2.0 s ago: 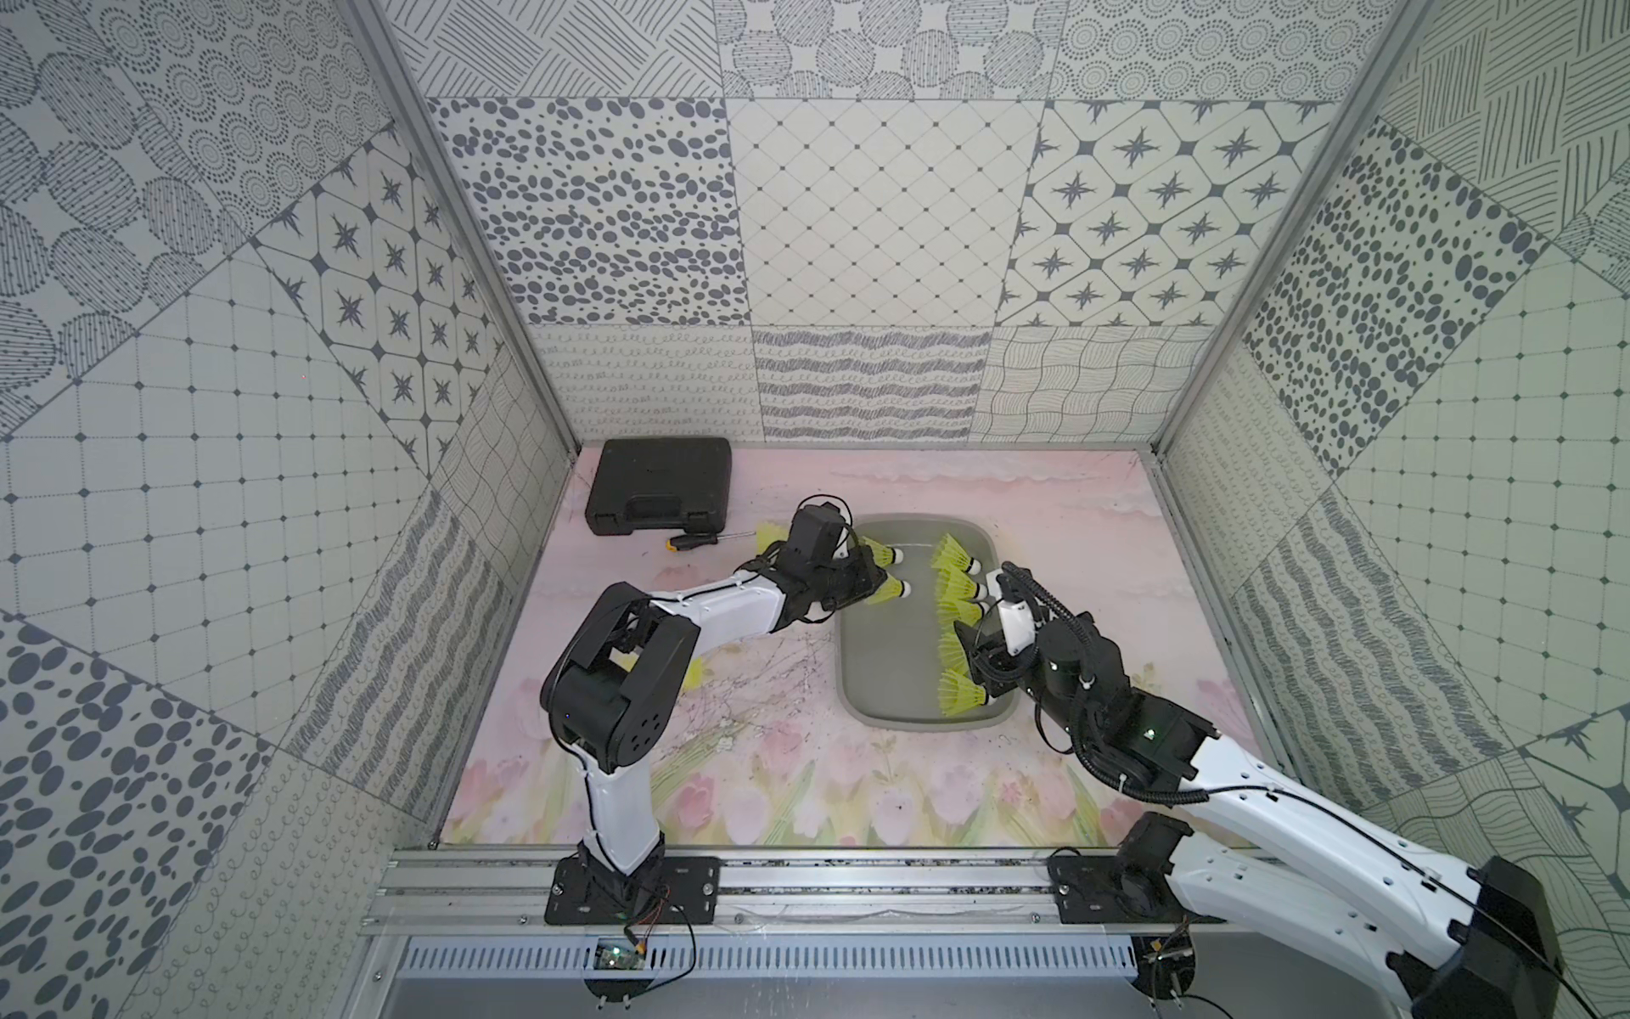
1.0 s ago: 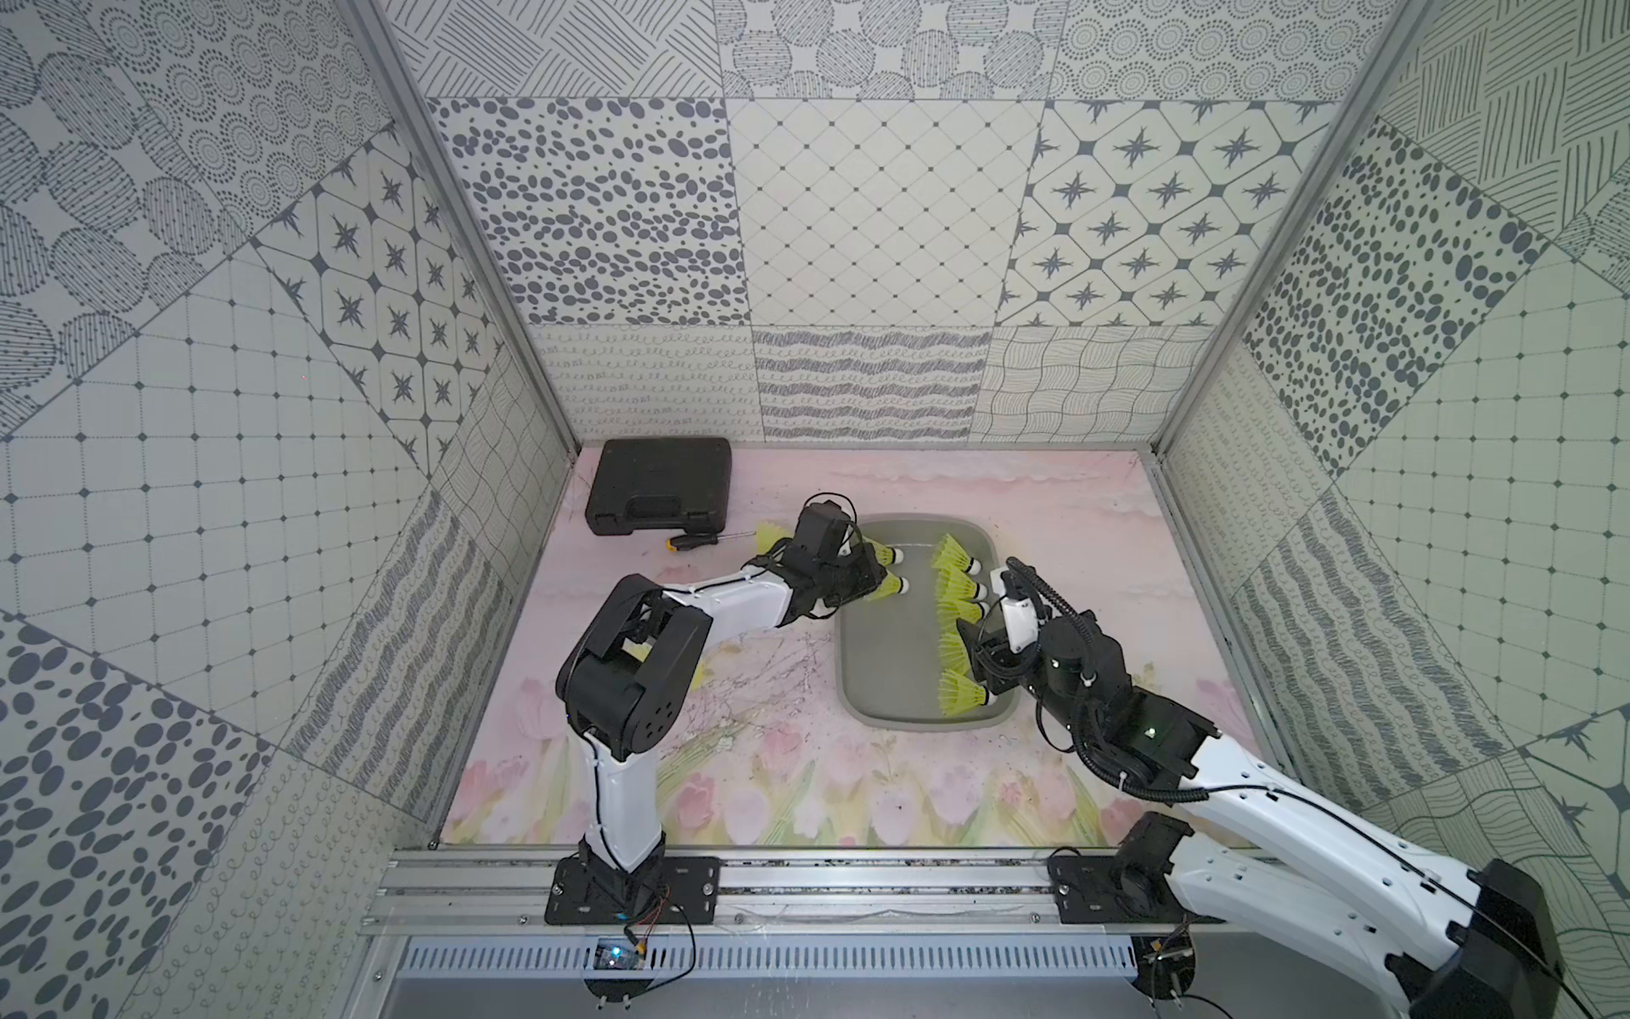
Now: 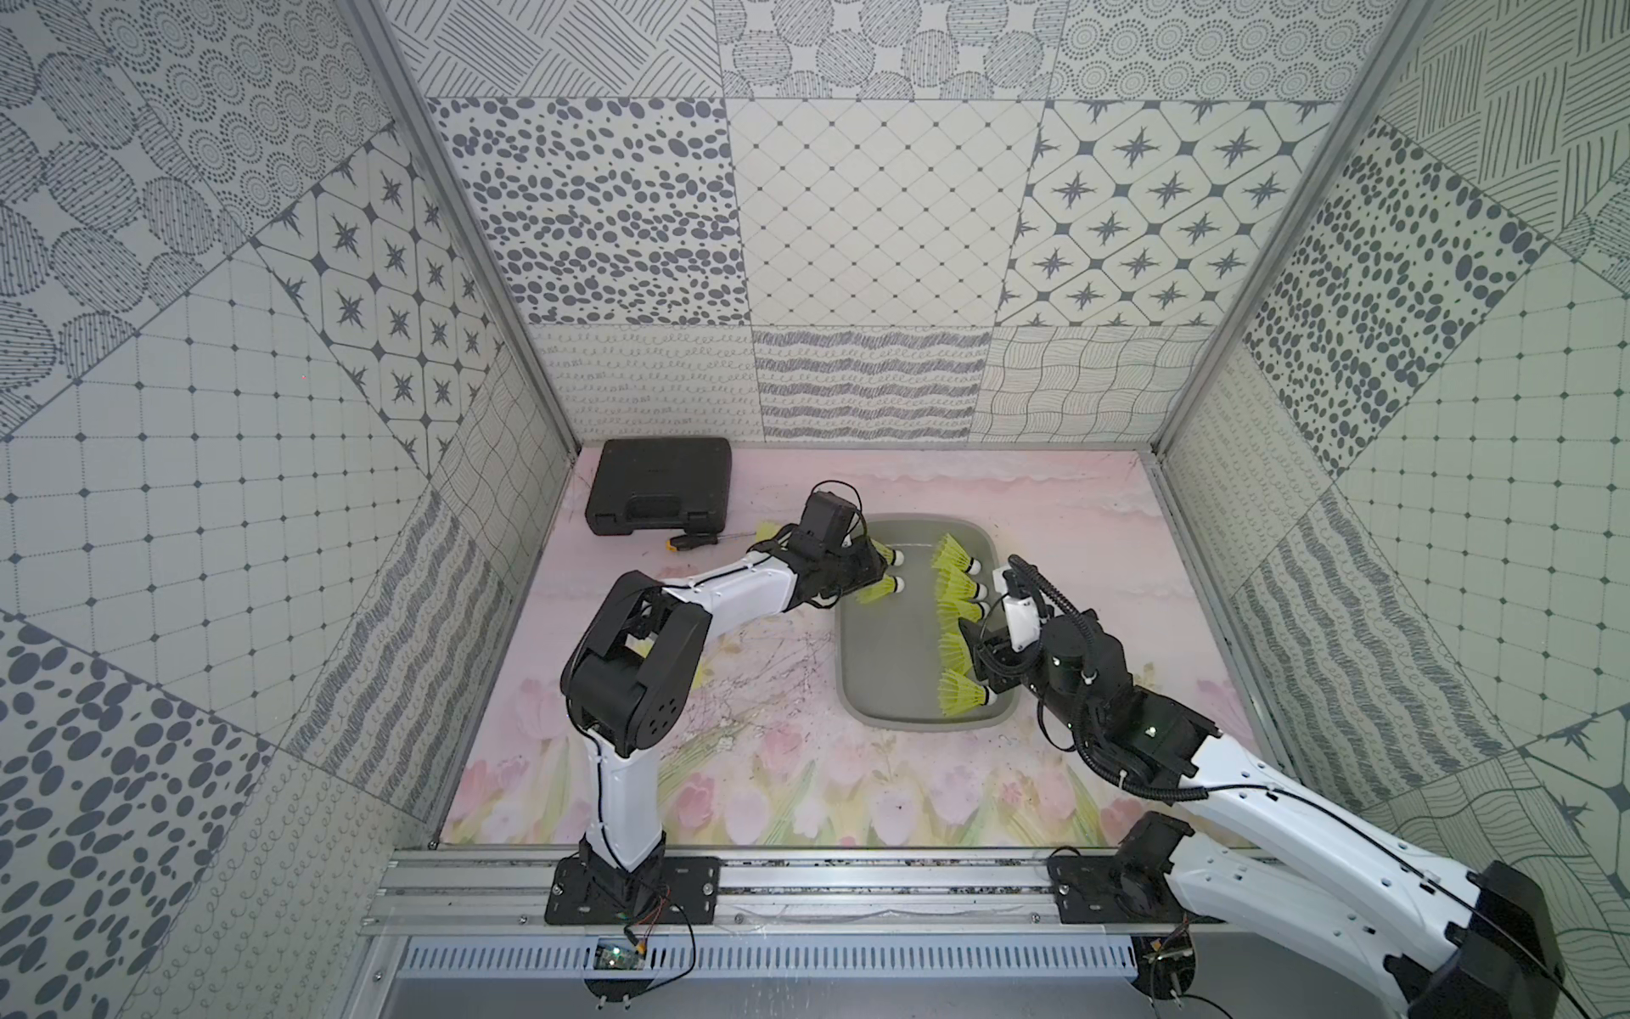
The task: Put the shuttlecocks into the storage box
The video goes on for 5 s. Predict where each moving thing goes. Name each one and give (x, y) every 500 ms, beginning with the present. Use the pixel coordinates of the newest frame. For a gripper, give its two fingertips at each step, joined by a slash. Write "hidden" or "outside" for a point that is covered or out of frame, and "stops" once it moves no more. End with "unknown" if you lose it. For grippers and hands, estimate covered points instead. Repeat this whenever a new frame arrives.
yellow shuttlecock: (769, 543) (769, 543) (769, 543) hidden (769, 543) (769, 543) (768, 545) (764, 550) (771, 565) (797, 580) (820, 585)
robot's left gripper: (872, 572)/(888, 565) (865, 576)/(887, 567) (849, 565)/(877, 555) (772, 546)/(805, 533) (745, 536)/(787, 528) (749, 541)/(791, 538) (756, 547)/(791, 546) (763, 551)/(781, 550) (763, 565)/(779, 558) (803, 578)/(817, 567) (825, 578)/(837, 567)
robot's right gripper: (961, 621)/(1002, 605) (960, 623)/(1002, 607) (962, 623)/(1003, 607) (962, 623)/(1003, 607) (962, 623)/(1003, 607) (962, 624)/(1003, 608) (963, 627)/(1004, 611) (964, 628)/(1005, 612) (936, 638)/(973, 619) (882, 644)/(914, 622) (841, 636)/(870, 615)

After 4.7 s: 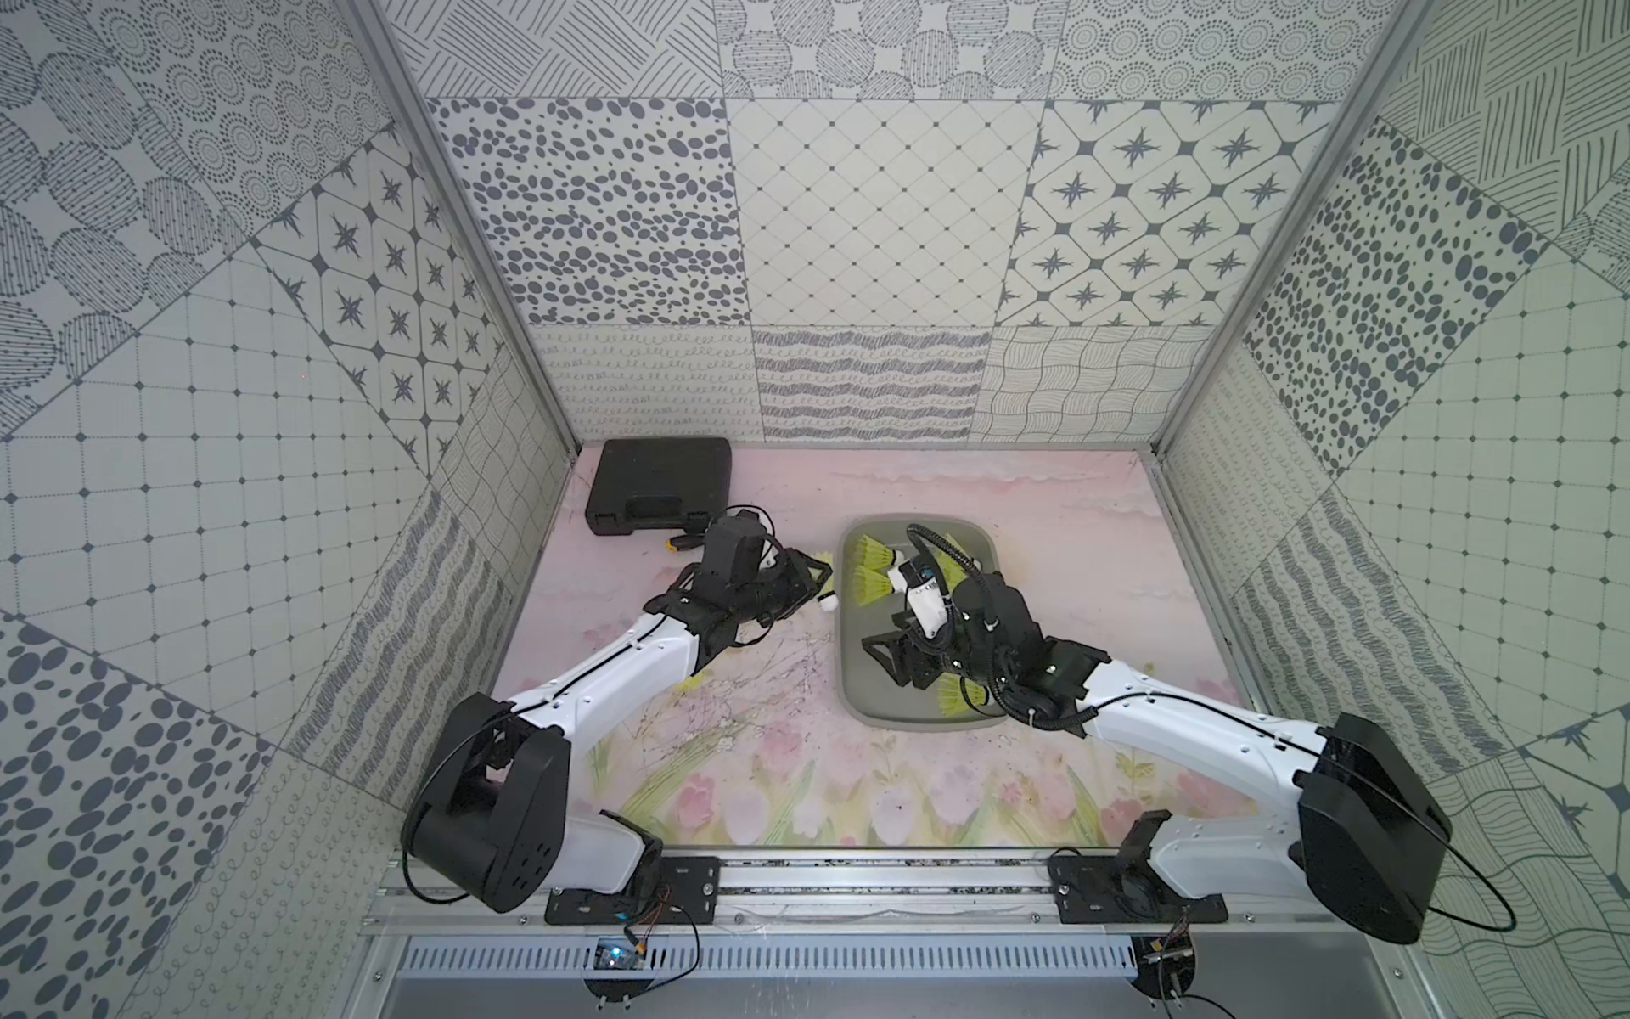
yellow shuttlecock: (812, 586) (825, 584) (833, 582) (837, 581) (855, 576) (869, 582) (870, 593) (868, 600) stops
robot's left gripper: (816, 581)/(829, 569) (827, 579)/(839, 567) (830, 577)/(841, 564) (833, 580)/(844, 567) (824, 578)/(847, 554) (811, 546)/(843, 540) (830, 571)/(853, 576) (842, 592)/(857, 596) (849, 598)/(857, 601) stops
robot's right gripper: (862, 645)/(891, 622) (834, 625)/(863, 605) (832, 609)/(853, 597) (833, 604)/(846, 596) (845, 606)/(858, 599) (873, 612)/(886, 603) (875, 626)/(886, 615) (872, 631)/(883, 619) stops

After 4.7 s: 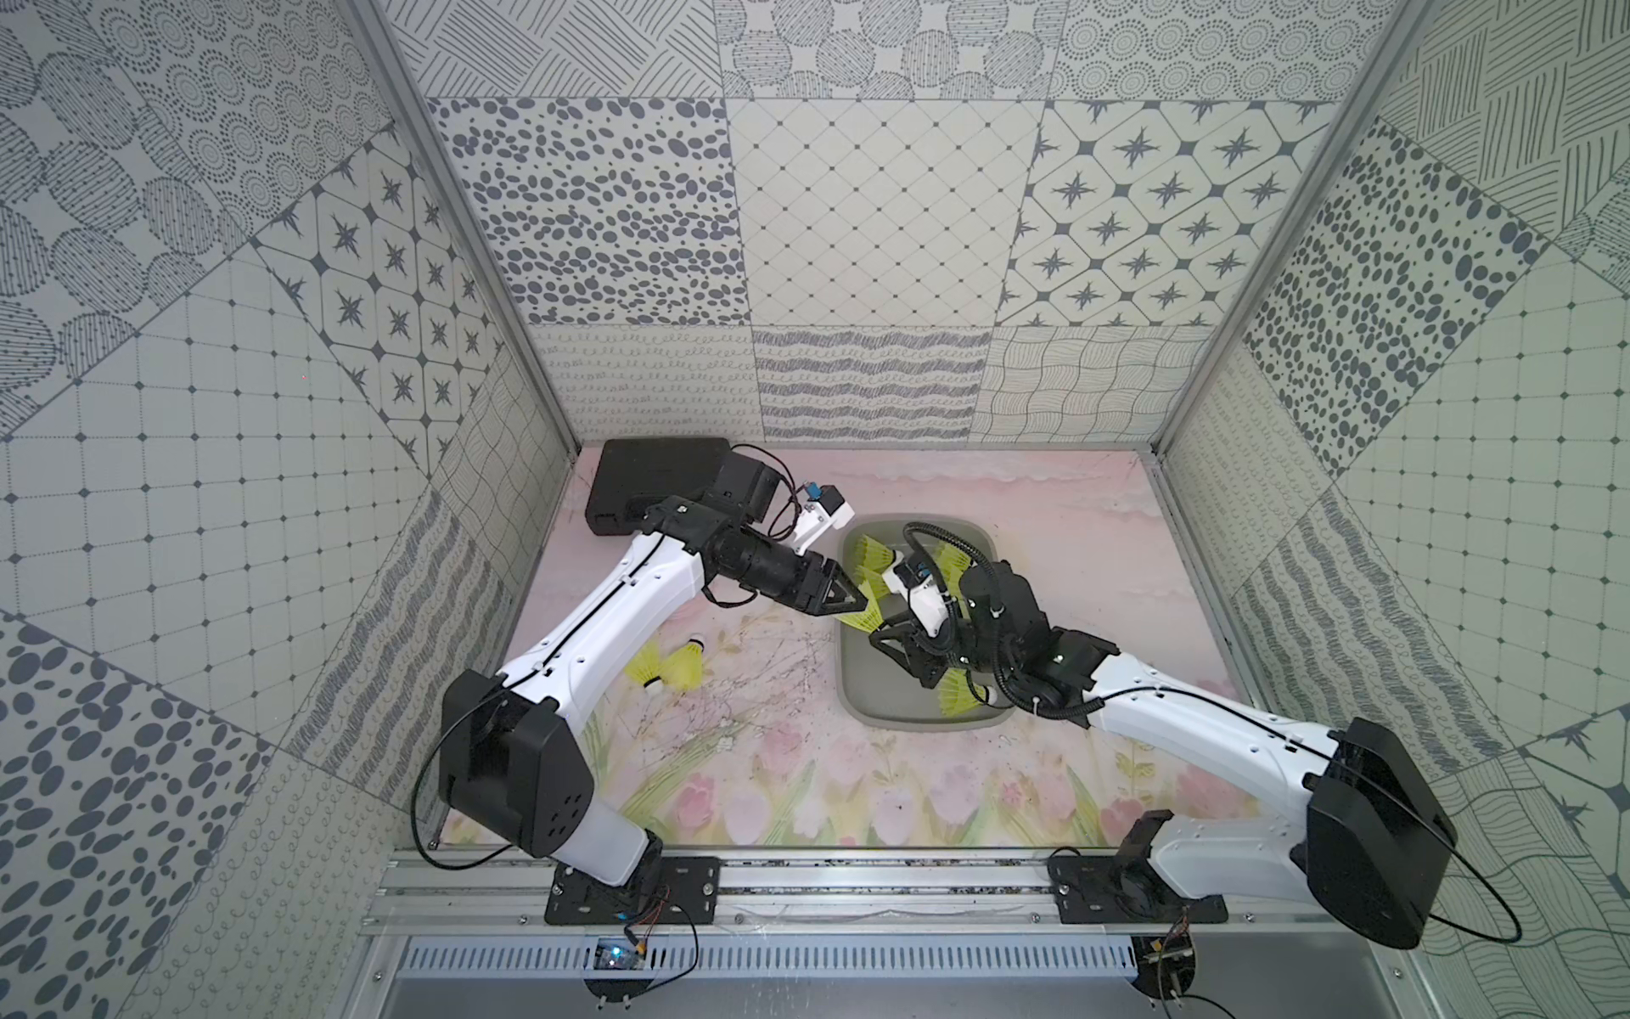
robot's left gripper: (846, 599)/(864, 605) (846, 601)/(865, 607) (855, 604)/(857, 605) (864, 612)/(864, 612) (875, 605)/(875, 605) (881, 603)/(881, 603) (877, 606)/(878, 605) (881, 601)/(881, 600) (881, 601)/(881, 600) (875, 604)/(883, 600) (867, 607)/(886, 599)
robot's right gripper: (870, 640)/(880, 629) (869, 641)/(879, 630) (872, 640)/(882, 628) (895, 625)/(928, 601) (940, 618)/(981, 598) (950, 616)/(993, 598) stops

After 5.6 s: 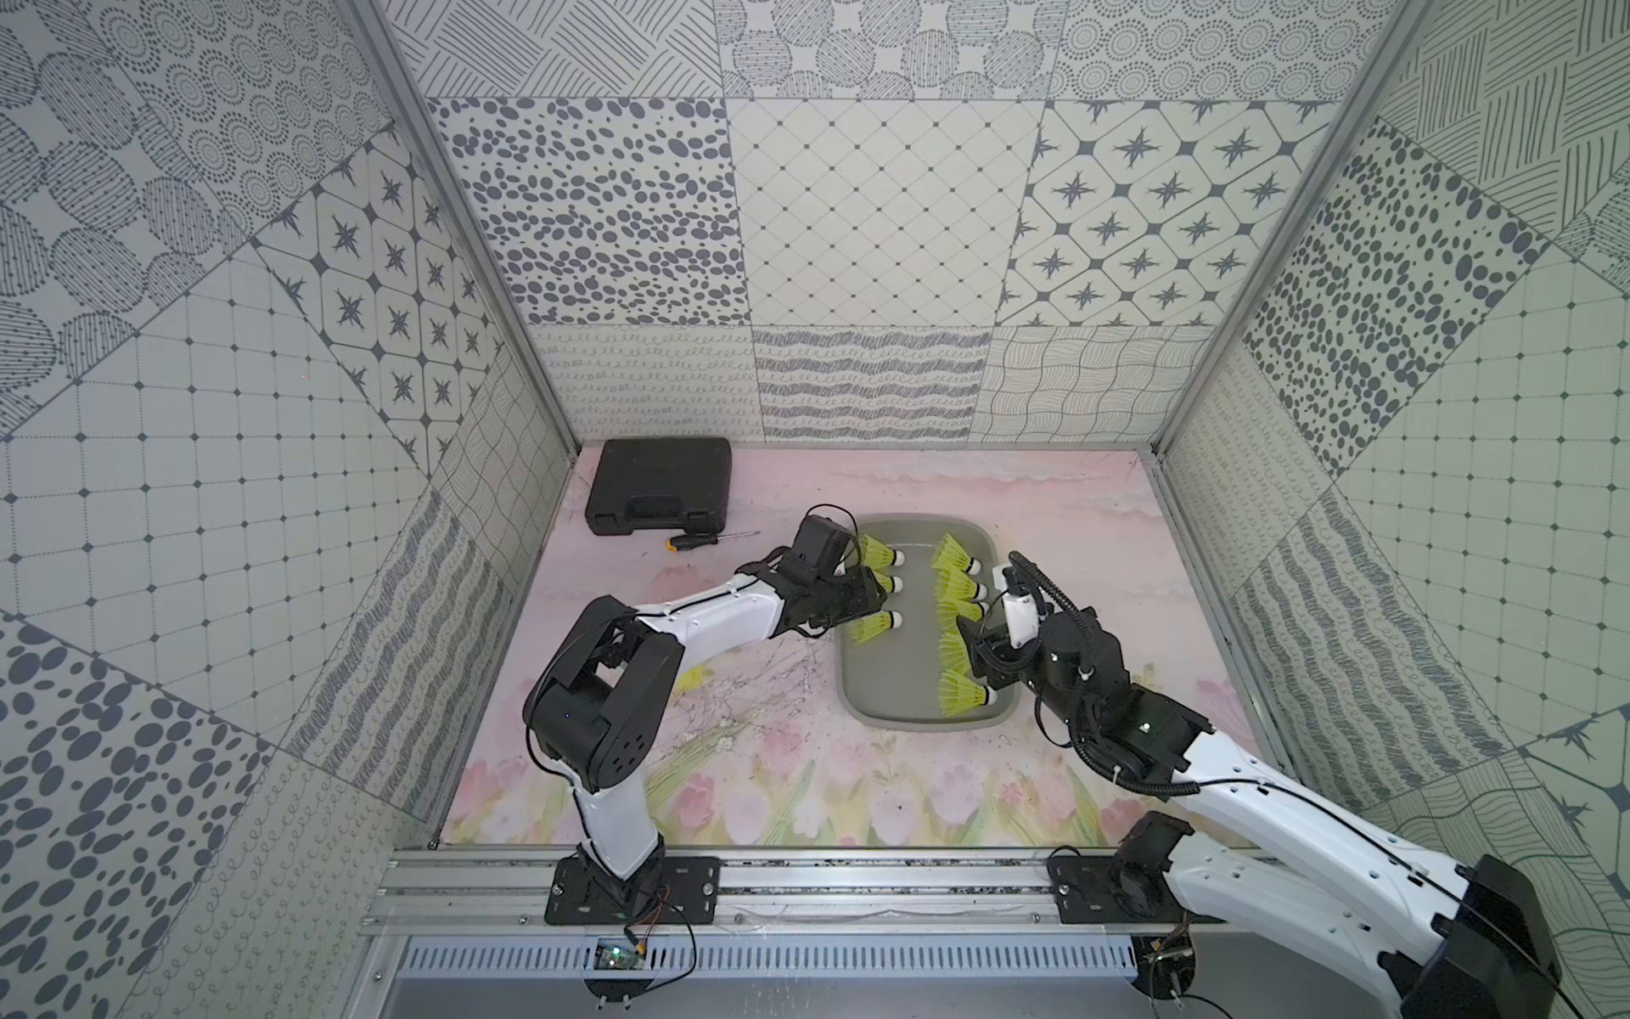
yellow shuttlecock: (685, 665) (685, 665) (685, 665) (685, 665) (685, 665) (685, 665) hidden hidden (802, 591) (838, 608) (874, 625)
robot's left gripper: (859, 606)/(886, 596) (842, 593)/(873, 585) (747, 586)/(782, 574) (671, 633)/(703, 604) (658, 675)/(685, 639) (671, 682)/(689, 657) (685, 661)/(687, 659) (723, 624)/(723, 623) (808, 592)/(808, 592) (865, 603)/(865, 603) (883, 623)/(883, 623)
robot's right gripper: (959, 618)/(1003, 602) (960, 617)/(1004, 601) (961, 617)/(1005, 601) (961, 617)/(1005, 601) (960, 619)/(1003, 603) (959, 619)/(1002, 603) (958, 620)/(1002, 604) (951, 625)/(993, 606) (923, 647)/(956, 614) (903, 661)/(927, 620) (894, 651)/(914, 610)

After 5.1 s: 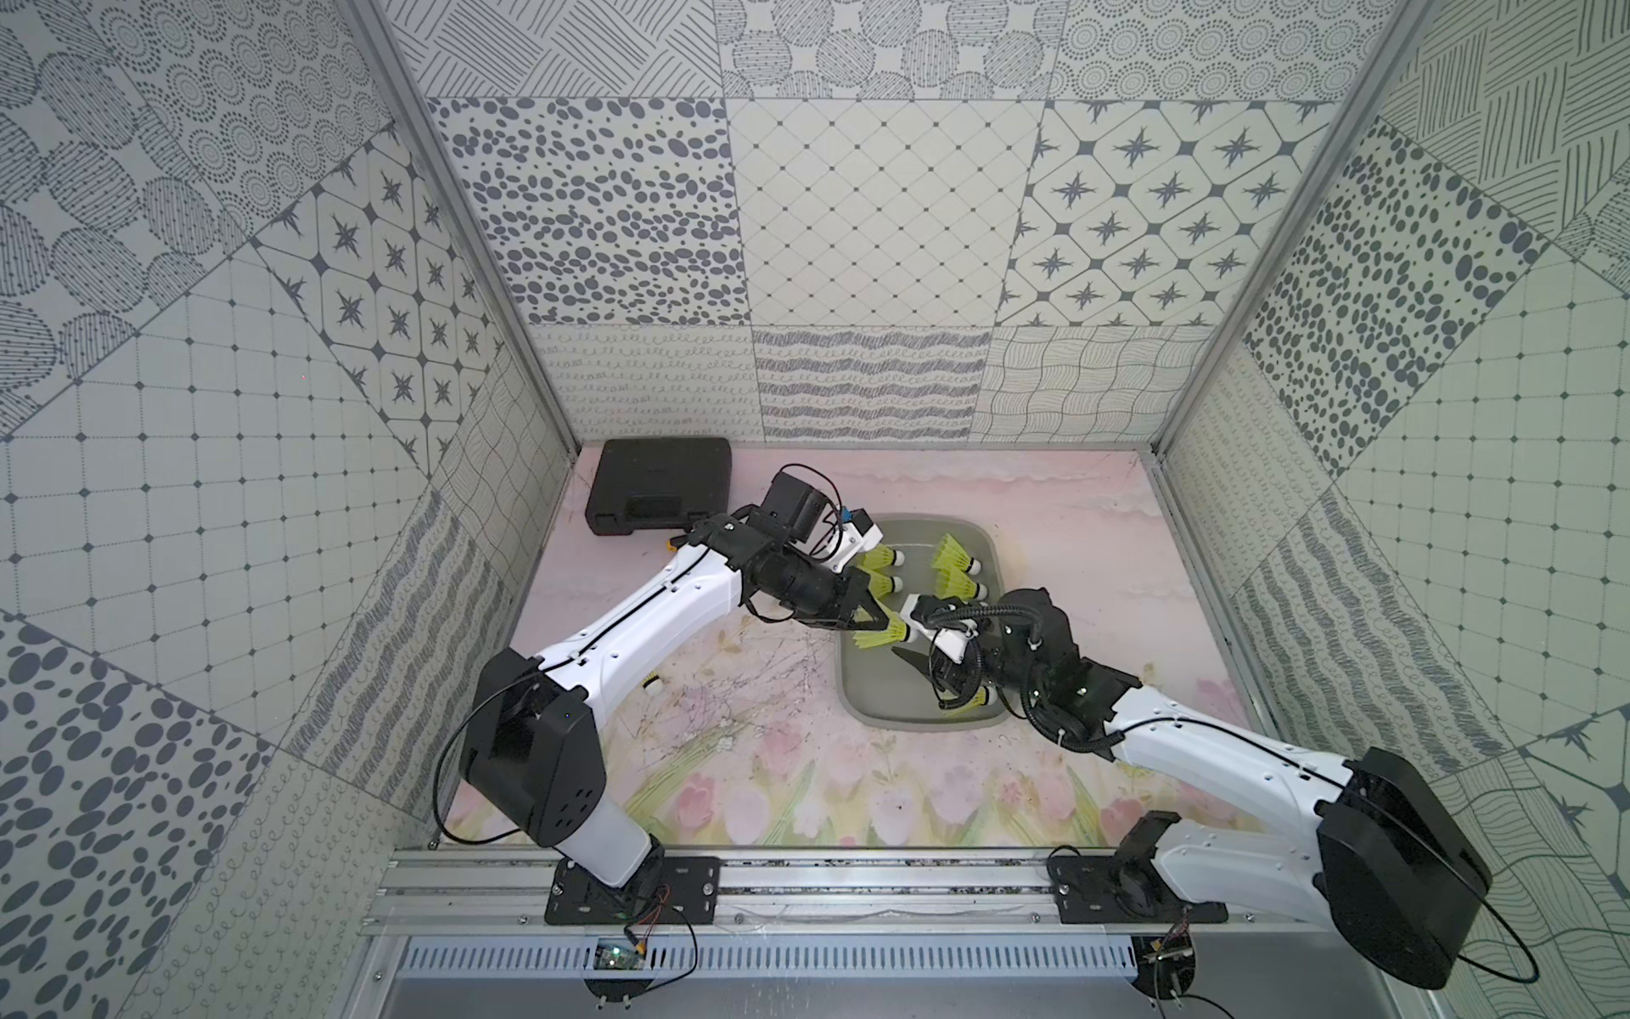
yellow shuttlecock: (884, 629) (888, 631) (893, 630) (900, 631) (906, 632) (898, 645) (897, 656) (891, 662) stops
robot's right gripper: (894, 650)/(912, 611) (897, 649)/(906, 627) (899, 644)/(907, 628) (900, 646)/(908, 629) (904, 649)/(927, 614) (935, 649)/(970, 610) (947, 642)/(985, 607) stops

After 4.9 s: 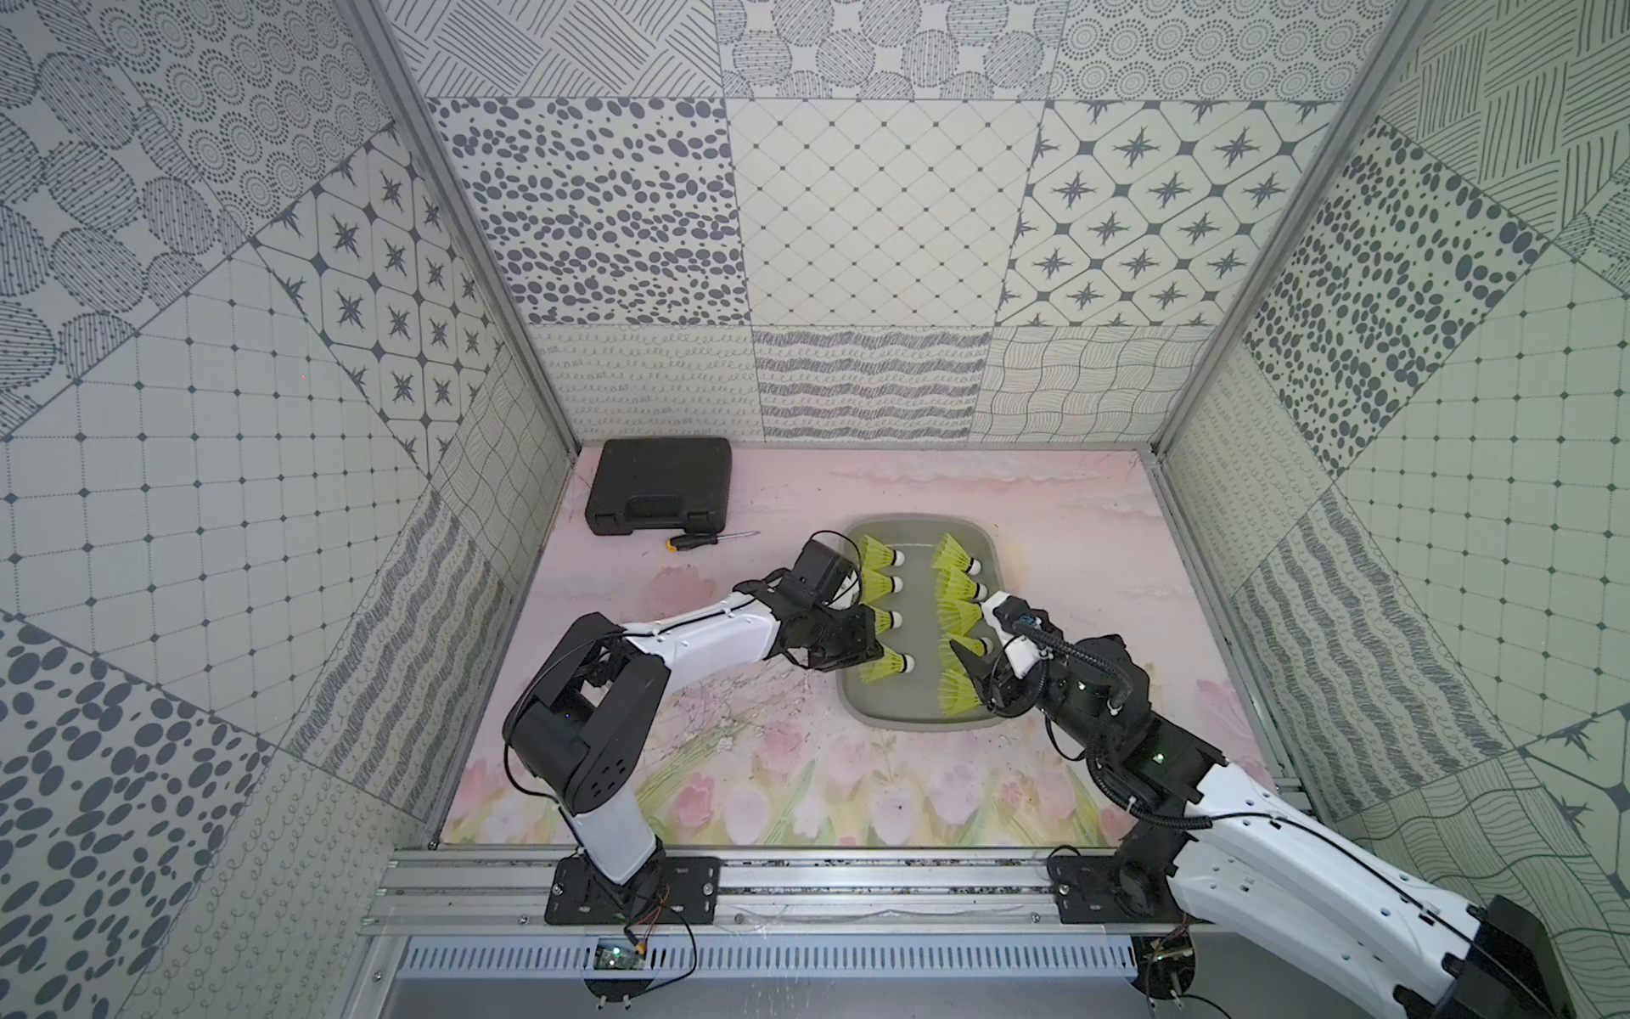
robot's left gripper: (881, 654)/(882, 654) (879, 650)/(879, 650) (873, 650)/(877, 649) (868, 650)/(882, 647) (863, 641)/(884, 637) (806, 619)/(832, 614) (685, 633)/(727, 607) (625, 675)/(672, 629) (609, 693)/(655, 648) (612, 687)/(653, 652) (637, 668)/(659, 648)

